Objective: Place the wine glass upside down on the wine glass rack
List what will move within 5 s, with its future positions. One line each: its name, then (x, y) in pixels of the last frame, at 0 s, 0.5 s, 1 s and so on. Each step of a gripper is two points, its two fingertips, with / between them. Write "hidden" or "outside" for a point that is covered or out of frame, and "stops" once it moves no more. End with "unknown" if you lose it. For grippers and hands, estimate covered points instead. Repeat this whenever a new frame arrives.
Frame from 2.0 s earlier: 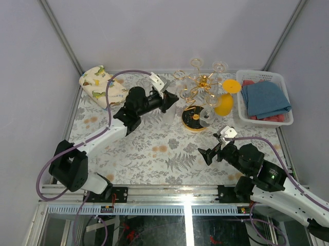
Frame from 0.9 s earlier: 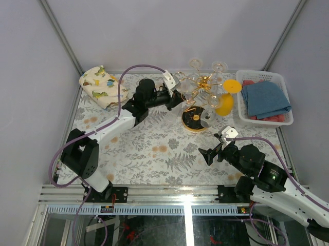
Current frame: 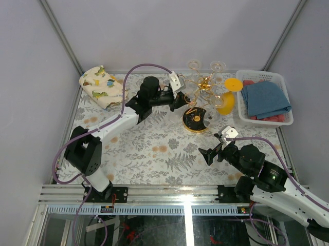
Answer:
ribbed clear wine glass: (179, 110) (181, 113) (182, 113) (188, 113) stops
robot's left gripper: (189, 99)/(189, 100) (189, 103)/(190, 104) (185, 104)/(186, 106) (174, 104)/(179, 110) (162, 108)/(169, 114) (146, 117)/(156, 122) (140, 120)/(152, 125) (138, 120)/(150, 125) stops
robot's right gripper: (199, 148)/(213, 135) (199, 148)/(214, 135) (200, 146)/(216, 134) (203, 145)/(220, 134) (210, 139)/(228, 131) (218, 115)/(240, 113) (209, 91)/(232, 91) (202, 78)/(223, 80) (198, 78)/(216, 79) (199, 77)/(211, 78) (202, 78)/(208, 77)

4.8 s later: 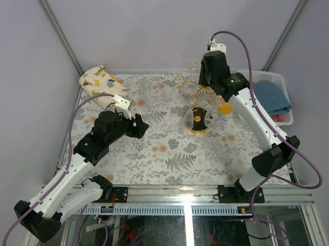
gold wine glass rack: (198, 100) (195, 99) (191, 97) stops
yellow goblet: (228, 97) (223, 90) (210, 81) stops
round clear wine glass: (213, 112) (216, 106) (213, 100) stops
clear wine glass: (192, 78) (181, 82) (169, 87) stops
robot's left gripper: (137, 120)/(148, 124) (135, 119)/(147, 124) (130, 119)/(142, 122) (127, 116)/(142, 117) (133, 113)/(147, 114) (140, 110)/(153, 112) (142, 104)/(154, 107) (142, 99)/(154, 100) (145, 94)/(154, 95) (146, 95)/(151, 96) (143, 95)/(147, 96)
robot's right gripper: (203, 78)/(209, 78) (196, 79)/(202, 77) (187, 79)/(191, 76) (189, 84)/(203, 73) (213, 106)/(231, 96) (219, 130)/(236, 122) (218, 133)/(236, 126) (217, 134)/(234, 128) stops

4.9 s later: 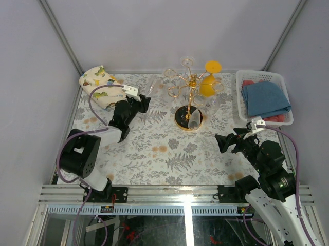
clear champagne flute: (150, 94) (149, 98) (142, 99) (134, 98) (134, 100) (133, 100) (131, 101) (133, 103) (134, 104) stops
robot's left gripper: (144, 95)/(148, 96) (143, 101)/(146, 101) (138, 103)/(141, 104) (133, 105)/(136, 106) (132, 108)/(135, 108) (132, 109)/(134, 109) (129, 109)/(132, 109) (131, 111)/(134, 112) (132, 112)/(135, 113) stops
robot's right gripper: (216, 134)/(233, 128) (216, 134)/(233, 128) (215, 135)/(232, 128) (209, 137)/(225, 129) (204, 139)/(217, 130) (186, 150)/(198, 137) (166, 160)/(176, 144) (152, 154)/(160, 135) (131, 144)/(137, 129) (124, 143)/(127, 133) (120, 139)/(121, 135)

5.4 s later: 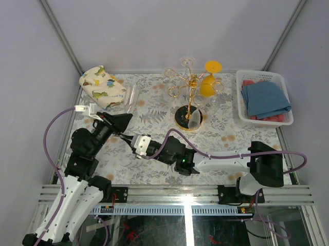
clear champagne flute: (129, 106) (129, 107) (137, 114) (147, 120) (159, 122) (165, 120) (169, 117) (176, 115) (176, 117) (173, 118) (169, 120)
robot's left gripper: (130, 114)/(132, 114) (128, 114)/(133, 114) (124, 113)/(134, 114) (120, 114)/(131, 116) (120, 113)/(133, 118) (123, 113)/(136, 120) (128, 113)/(139, 120) (146, 121)/(155, 127) (153, 122)/(162, 132) (159, 113)/(167, 126) (166, 115)/(171, 125)
robot's right gripper: (121, 135)/(121, 135) (121, 135)/(121, 135) (126, 138)/(126, 138) (138, 139)/(138, 139) (150, 139)/(150, 139) (153, 131)/(153, 131) (156, 124)/(156, 124) (172, 117)/(172, 117) (178, 114)/(178, 114) (173, 115)/(173, 115) (170, 115)/(170, 115)

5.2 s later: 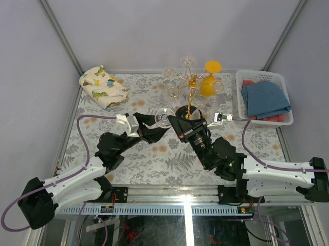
clear champagne flute: (167, 120) (167, 120) (165, 120) (164, 120) (160, 125) (157, 127) (157, 122) (154, 120) (151, 131) (147, 141) (147, 142)
robot's left gripper: (167, 115)/(171, 123) (168, 115)/(171, 119) (170, 117)/(171, 119) (169, 117)/(170, 118) (163, 117)/(164, 118) (162, 119)/(163, 119) (162, 114)/(163, 115) (160, 105)/(161, 106) (160, 118)/(160, 118) (157, 131)/(157, 131) (157, 133)/(158, 133)
robot's right gripper: (169, 116)/(169, 116) (170, 116)/(170, 116) (171, 115)/(171, 115) (173, 112)/(175, 116) (185, 114)/(191, 116) (190, 133)/(207, 126) (205, 134)/(221, 128) (199, 139)/(214, 132) (186, 137)/(194, 123) (166, 134)/(169, 122) (158, 126)/(161, 117)

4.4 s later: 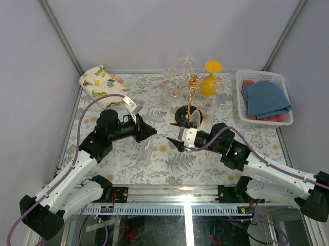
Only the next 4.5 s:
clear champagne flute: (147, 140) (147, 142) (147, 142) (147, 141) (146, 140) (147, 138) (149, 134) (153, 127) (154, 119) (155, 114)
robot's left gripper: (157, 130)/(157, 130) (157, 133)/(158, 133) (157, 133)/(158, 134) (155, 132)/(158, 135) (156, 132)/(157, 134) (155, 131)/(157, 132) (156, 126)/(157, 127) (158, 120)/(160, 121) (159, 111)/(161, 112) (161, 103)/(163, 104)
robot's right gripper: (167, 137)/(170, 124) (159, 127)/(162, 116) (158, 123)/(158, 123) (160, 121)/(160, 121) (162, 120)/(162, 120) (162, 124)/(165, 114) (174, 136)/(182, 116) (193, 144)/(207, 126) (205, 144)/(222, 132) (207, 145)/(224, 133)

